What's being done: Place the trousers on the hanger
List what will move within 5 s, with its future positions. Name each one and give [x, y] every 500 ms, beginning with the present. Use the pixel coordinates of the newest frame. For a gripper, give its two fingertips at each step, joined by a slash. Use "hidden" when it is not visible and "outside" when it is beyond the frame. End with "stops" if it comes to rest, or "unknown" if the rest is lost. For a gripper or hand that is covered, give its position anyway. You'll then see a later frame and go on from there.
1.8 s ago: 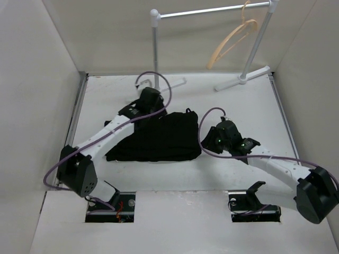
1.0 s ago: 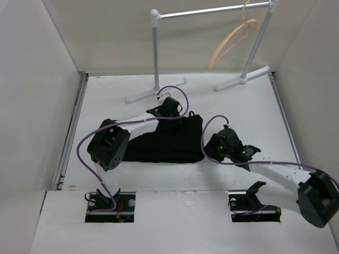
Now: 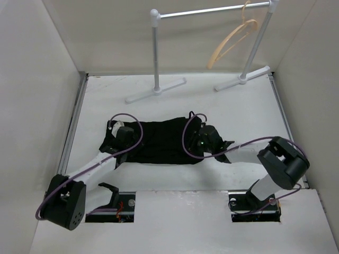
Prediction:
wooden hanger: [235, 39] [235, 39] [235, 39] [235, 39] [235, 39] [235, 39] [235, 39] [235, 37] [236, 33] [234, 59] [223, 102]
robot's left gripper: [139, 146]/[143, 143] [138, 144]/[142, 140] [130, 151]/[135, 146] [132, 140]/[137, 135] [125, 143]/[130, 137] [147, 137]/[148, 136] [155, 142]/[158, 140] [155, 143]/[158, 141] [154, 143]/[158, 141] [161, 120]/[168, 116] [194, 105]/[205, 104]
robot's right gripper: [178, 148]/[182, 151] [185, 122]/[185, 122] [184, 116]/[189, 122] [188, 132]/[189, 133] [184, 140]/[189, 146] [206, 101]/[206, 101] [224, 43]/[230, 49] [218, 45]/[220, 47] [220, 42]/[221, 42] [221, 69]/[222, 69] [209, 118]/[210, 118]

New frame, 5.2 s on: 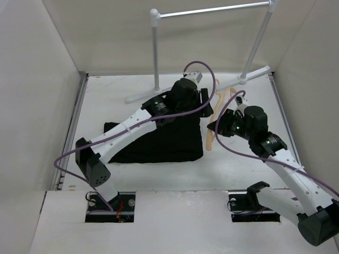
black trousers: [154, 141] [154, 141] [154, 141] [154, 141] [154, 141] [154, 141] [155, 140] [163, 139] [166, 140] [169, 139] [172, 138]
wooden hanger: [219, 115] [216, 124] [219, 132] [211, 138] [200, 142] [199, 138] [195, 137] [179, 137] [167, 141] [166, 140] [170, 132]
robot's left gripper: [201, 111]/[212, 111] [205, 123]/[215, 124] [215, 125]/[218, 125] [207, 136]/[210, 136] [194, 143]/[197, 142] [193, 140]/[195, 139] [191, 139]/[193, 138] [172, 138]/[175, 137] [161, 141]/[163, 141] [158, 140]/[161, 140] [167, 127]/[170, 127]
robot's right gripper: [208, 125]/[209, 125] [205, 136]/[206, 136] [209, 143]/[211, 143] [218, 143]/[219, 144] [204, 135]/[209, 138] [197, 136]/[202, 138] [196, 139]/[197, 139] [209, 130]/[209, 130] [213, 136]/[213, 136] [213, 138]/[213, 139] [212, 132]/[219, 138]

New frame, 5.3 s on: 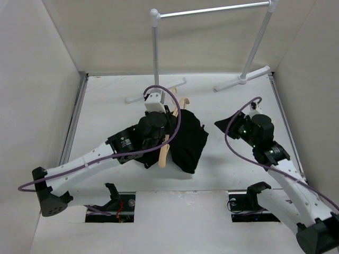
black trousers: [173, 139] [175, 139] [177, 139] [183, 138] [185, 138] [181, 141] [184, 143] [187, 144] [189, 145] [190, 141] [195, 119]
wooden hanger: [173, 127] [177, 124] [180, 123] [186, 122] [187, 124] [185, 134] [188, 140] [191, 145] [190, 148] [191, 145] [199, 120]
robot's left gripper: [172, 117]/[175, 117] [181, 112]/[184, 112] [181, 112]/[184, 112] [166, 109]/[180, 108] [156, 108]/[168, 103] [182, 121]/[191, 116] [190, 124]/[192, 124] [193, 128]/[195, 127] [193, 135]/[195, 135] [191, 134]/[193, 134] [177, 122]/[189, 118]
robot's right gripper: [215, 123]/[218, 124] [173, 135]/[178, 134] [162, 141]/[166, 139] [171, 137]/[174, 135] [178, 128]/[182, 127] [176, 145]/[180, 143] [178, 155]/[181, 153] [182, 159]/[184, 158] [184, 156]/[191, 155] [182, 153]/[183, 153] [191, 132]/[191, 132]

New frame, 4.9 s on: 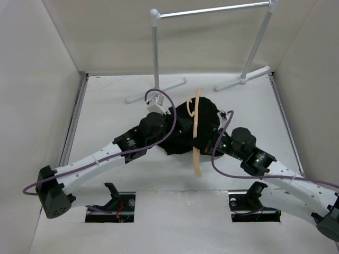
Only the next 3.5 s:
black trousers: [192, 128] [207, 91] [220, 63] [223, 57] [226, 57] [225, 58] [226, 61] [227, 63]
wooden hanger: [196, 130] [208, 86] [218, 51] [222, 42] [225, 41] [223, 43] [224, 44] [226, 45]
robot's left gripper: [181, 125]/[191, 121] [158, 116]/[173, 110] [148, 126]/[165, 119] [146, 132]/[164, 125] [147, 134]/[164, 128] [146, 136]/[163, 128] [141, 134]/[158, 125] [139, 137]/[157, 128]
robot's right gripper: [188, 140]/[188, 140] [200, 90]/[201, 91] [209, 48]/[209, 48] [214, 38]/[214, 38] [219, 35]/[219, 36] [220, 35]/[221, 41] [229, 34]/[233, 45] [241, 108]/[241, 109]

